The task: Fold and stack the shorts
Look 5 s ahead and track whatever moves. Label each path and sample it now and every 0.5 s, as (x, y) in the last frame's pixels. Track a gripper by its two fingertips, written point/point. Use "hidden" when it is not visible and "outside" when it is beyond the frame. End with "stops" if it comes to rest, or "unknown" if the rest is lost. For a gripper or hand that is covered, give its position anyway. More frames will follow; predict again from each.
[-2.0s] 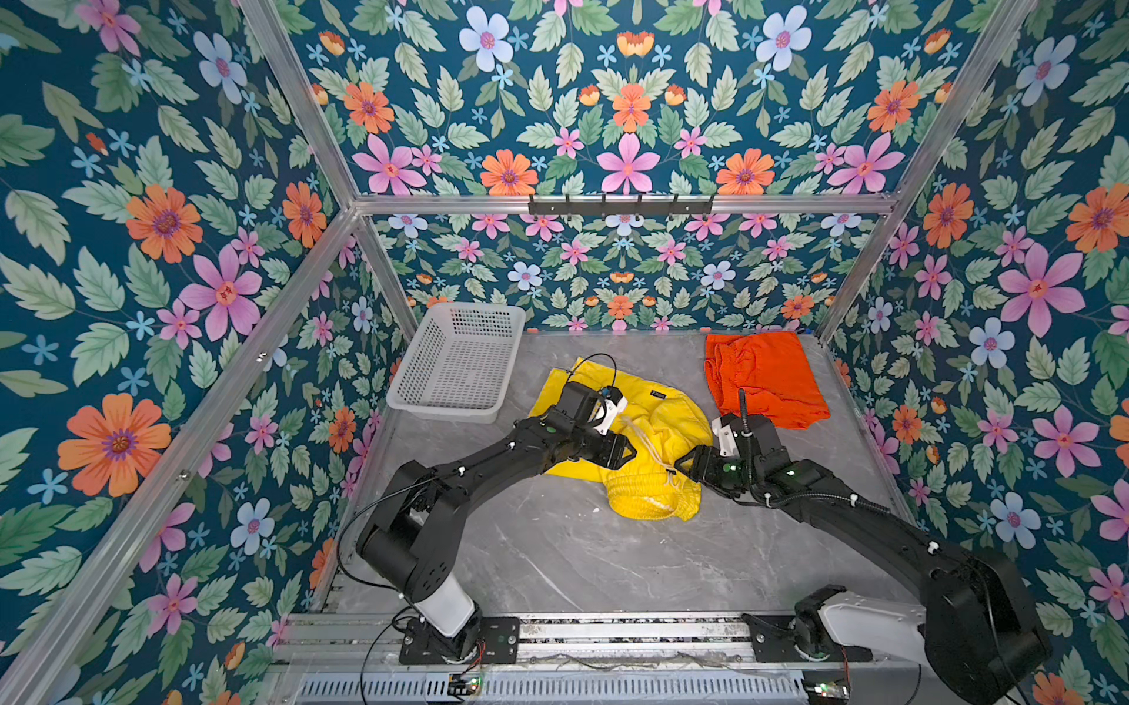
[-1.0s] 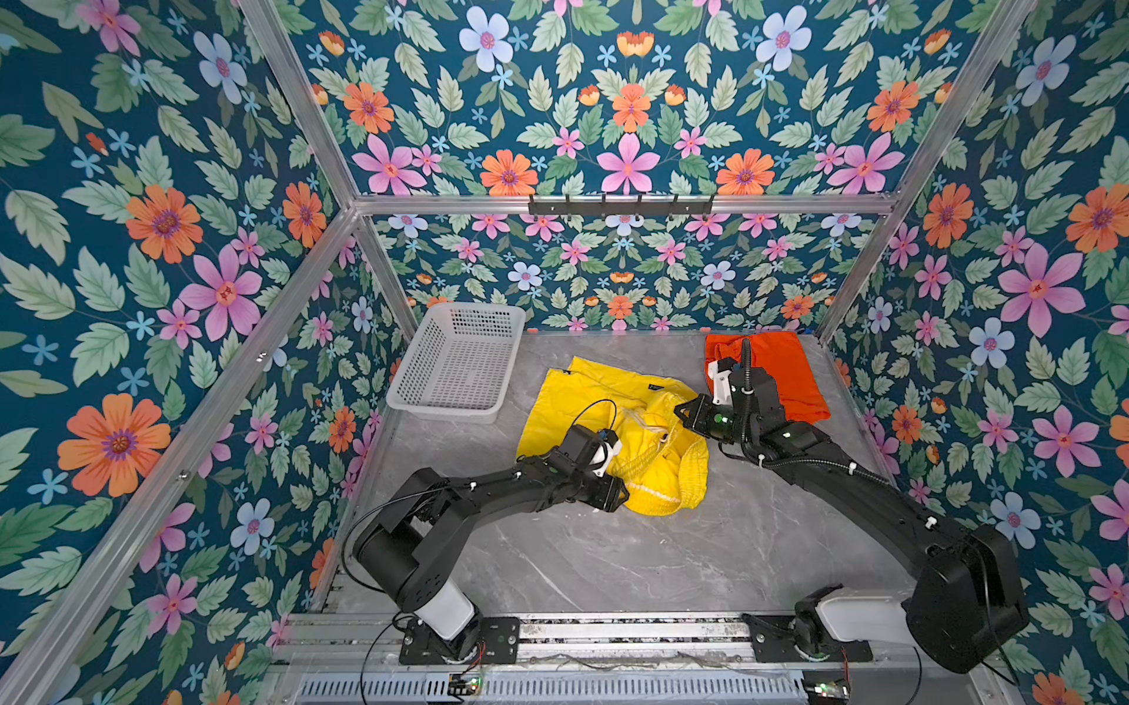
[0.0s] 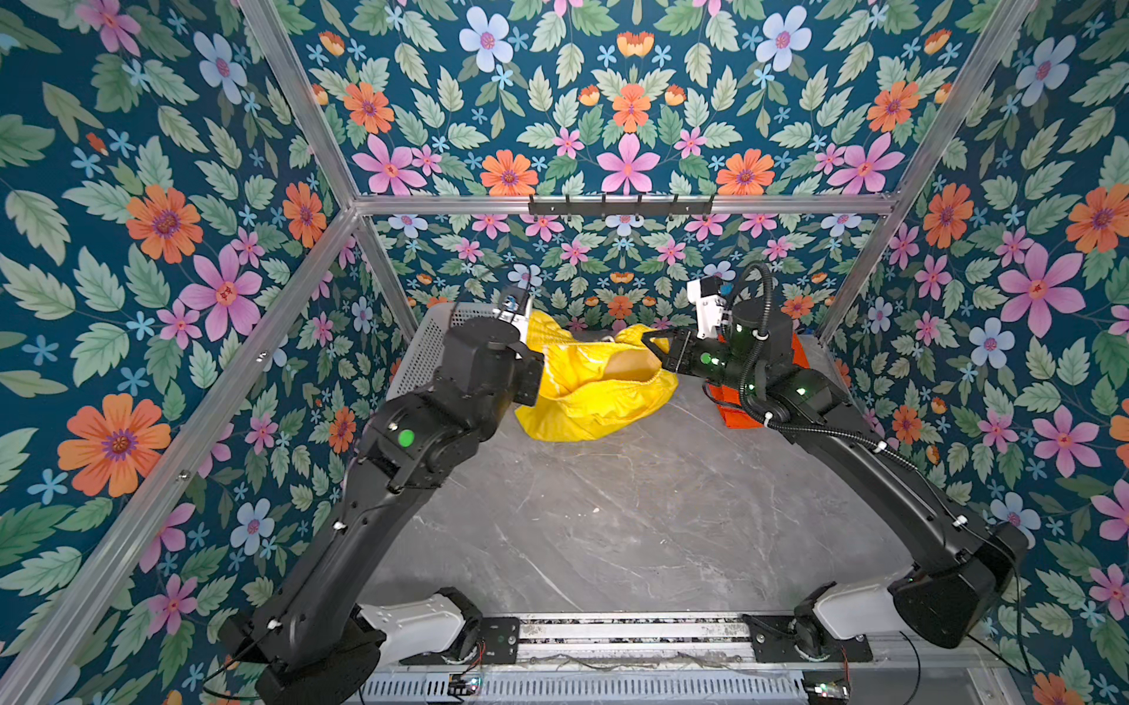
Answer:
yellow shorts: (591, 382) (608, 411) (619, 431) (606, 432) (605, 433) (619, 441) (636, 450) (639, 457) (632, 458) stops
robot's left gripper: (522, 346)/(522, 347) (571, 362)/(572, 362) (625, 396)/(626, 396) (642, 394)/(642, 394) (643, 401)/(644, 401) (608, 385)/(621, 385) (635, 426)/(644, 446) (655, 447)/(657, 474) (677, 456)/(675, 479) (684, 472)/(683, 478) (674, 475)/(674, 475)
robot's right gripper: (647, 334)/(647, 334) (695, 374)/(695, 374) (720, 379)/(731, 387) (663, 446)/(681, 436) (627, 417)/(649, 410) (666, 410)/(667, 409) (682, 445)/(682, 445) (684, 489)/(684, 489) (680, 496)/(680, 495) (681, 499)/(681, 498) (687, 512)/(693, 488)

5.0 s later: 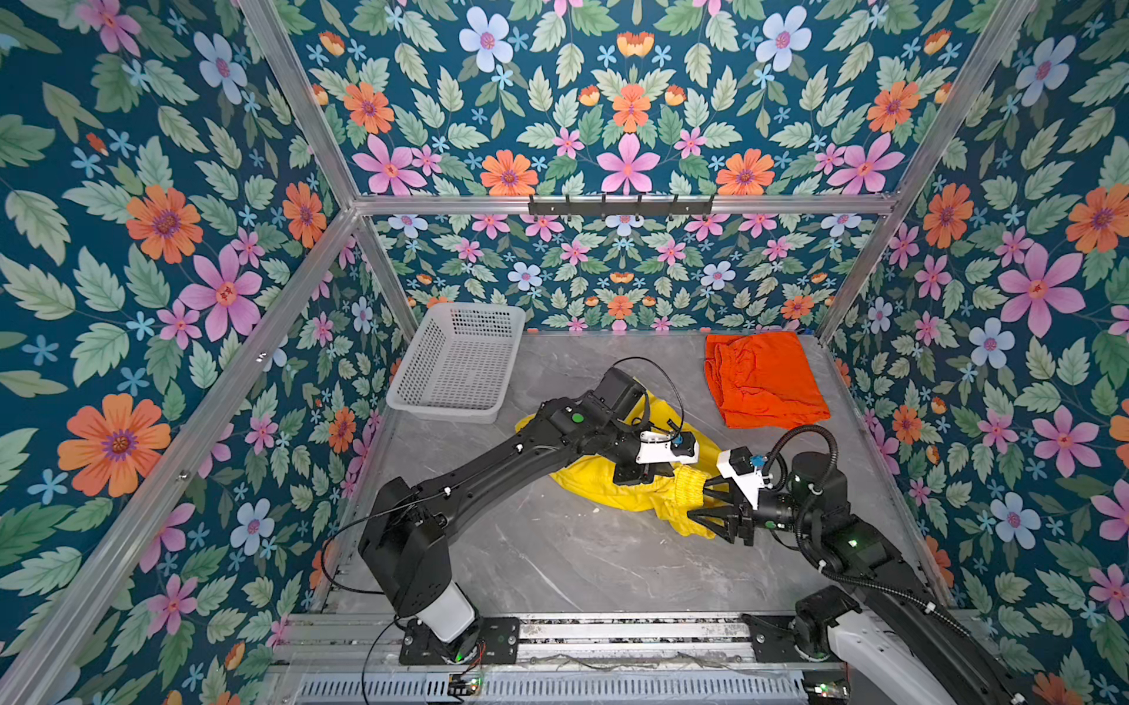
yellow shorts: (630, 460) (631, 460) (644, 458) (664, 456) (678, 453) (684, 453) (684, 454) (685, 453) (686, 434) (664, 380) (654, 397)
robot's left gripper: (674, 475)/(674, 476) (675, 476)/(675, 477) (617, 430)/(624, 453) (548, 424)/(565, 437) (551, 434)/(565, 448) (568, 425)/(580, 441) (575, 429)/(582, 443) (581, 423)/(584, 429) (562, 397)/(562, 397) (481, 325)/(481, 325) (427, 314)/(427, 314)
robot's right gripper: (686, 513)/(692, 488) (685, 484)/(690, 478) (699, 438)/(699, 437) (707, 388)/(707, 388) (740, 366)/(741, 367) (761, 396)/(761, 396) (761, 399)/(761, 399) (762, 396)/(762, 396) (781, 377)/(781, 377) (799, 331)/(799, 331) (831, 360)/(832, 360)

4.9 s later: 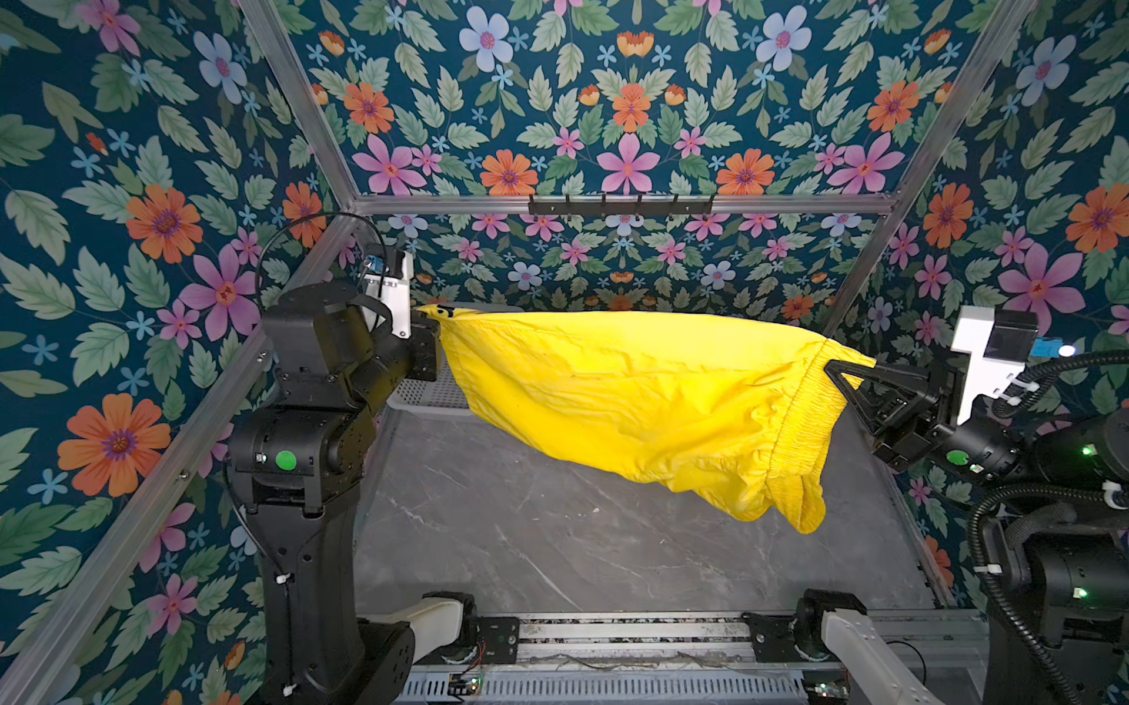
yellow shorts: (656, 402) (636, 364) (632, 343) (625, 432) (624, 470) (624, 474) (625, 471) (628, 454) stops
robot's left gripper: (428, 314)/(428, 315) (471, 270)/(471, 270) (471, 299)/(471, 299) (490, 441)/(490, 441) (474, 461)/(490, 471) (530, 419)/(548, 426) (565, 406)/(587, 409) (537, 397)/(561, 394) (533, 397)/(553, 394) (546, 396)/(561, 397) (555, 400)/(555, 400)
robot's right gripper: (833, 365)/(833, 364) (760, 281)/(760, 281) (755, 297)/(756, 297) (716, 457)/(716, 457) (721, 513)/(732, 523) (745, 488)/(764, 504) (728, 469)/(742, 482) (721, 413)/(722, 413) (723, 382)/(739, 384) (670, 423)/(683, 425) (648, 410)/(660, 412)

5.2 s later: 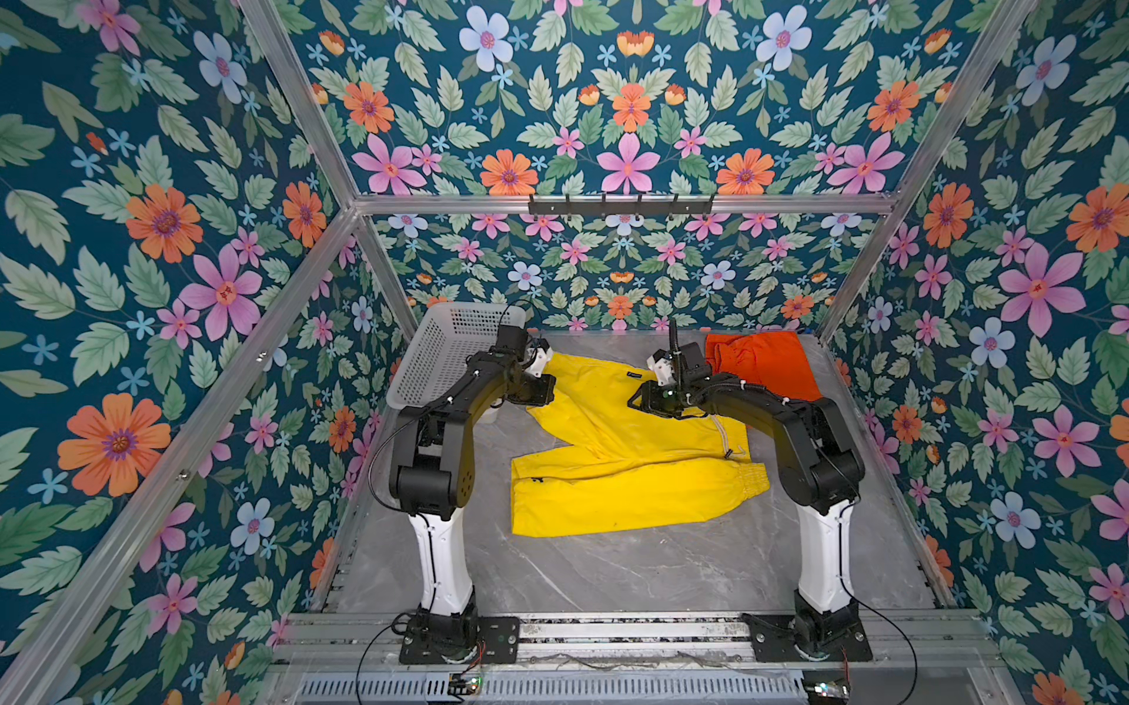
robot's left gripper: (553, 398)/(553, 398) (540, 414)/(540, 414) (516, 417)/(529, 419) (555, 402)/(567, 404) (565, 427)/(577, 429) (538, 428)/(555, 427) (512, 476)/(528, 469) (503, 480)/(517, 471) (502, 477)/(515, 469) stops
robot's right gripper: (631, 400)/(643, 402) (640, 389)/(651, 392) (640, 388)/(653, 392) (638, 380)/(652, 382) (662, 422)/(677, 426) (707, 419)/(723, 424) (748, 460)/(764, 471) (740, 464)/(749, 472) (743, 469)/(745, 470) (745, 468)/(745, 468) (752, 480)/(752, 480)

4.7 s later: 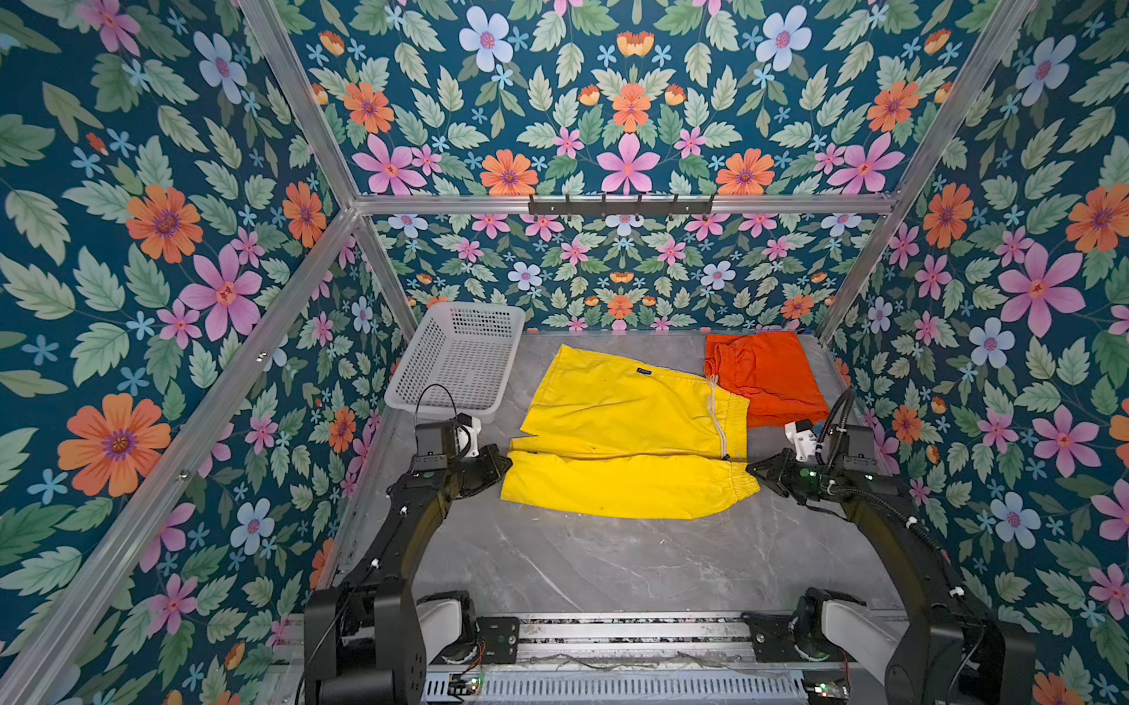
yellow shorts: (626, 439) (630, 452) (632, 461) (632, 462) (632, 462) (630, 458) (626, 441) (624, 429) stops
robot's left gripper: (511, 463)/(511, 463) (504, 492)/(505, 492) (492, 524)/(501, 513) (512, 503)/(526, 492) (551, 456)/(564, 448) (580, 422)/(591, 416) (578, 396)/(590, 391) (573, 406)/(588, 408) (550, 446)/(565, 444) (517, 465)/(532, 458) (499, 482)/(514, 470)
robot's right gripper: (748, 467)/(748, 467) (754, 489)/(754, 489) (758, 495)/(770, 510) (737, 484)/(757, 497) (726, 464)/(745, 476) (685, 431)/(701, 438) (677, 390)/(693, 396) (736, 430)/(752, 439) (732, 464)/(747, 475) (722, 468)/(737, 477) (726, 466)/(728, 467)

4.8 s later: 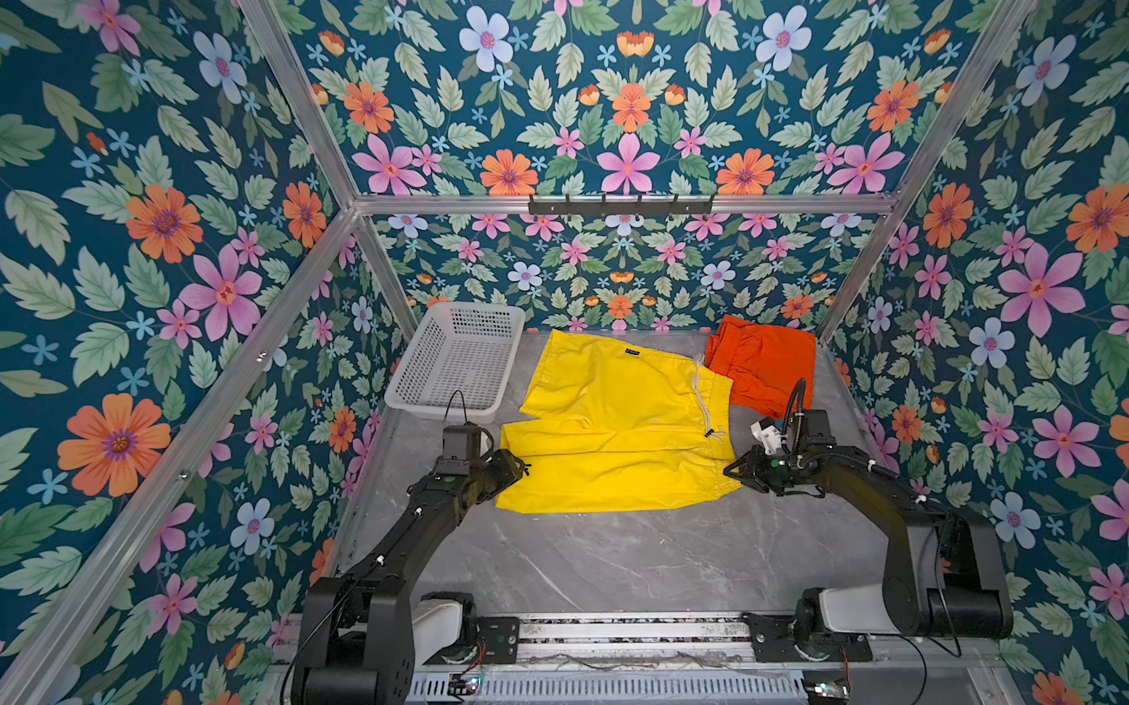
yellow shorts: (619, 427) (622, 428) (625, 429) (628, 430) (619, 456) (621, 464) (631, 454) (638, 451) (642, 453) stops
robot's left gripper: (507, 475)/(523, 465) (500, 485)/(511, 475) (510, 475)/(510, 475) (478, 436)/(478, 435) (461, 416)/(462, 416) (498, 391)/(499, 391) (529, 358)/(530, 358) (546, 347)/(547, 347) (565, 345)/(565, 345) (568, 359)/(578, 358) (569, 386)/(583, 385)
robot's right gripper: (725, 470)/(729, 472) (726, 465)/(728, 467) (729, 461)/(730, 461) (739, 466)/(739, 467) (749, 465)/(749, 465) (760, 484)/(760, 484) (767, 476)/(767, 476) (769, 477)/(769, 477) (769, 480)/(770, 480) (767, 470)/(772, 479) (755, 436)/(768, 448)

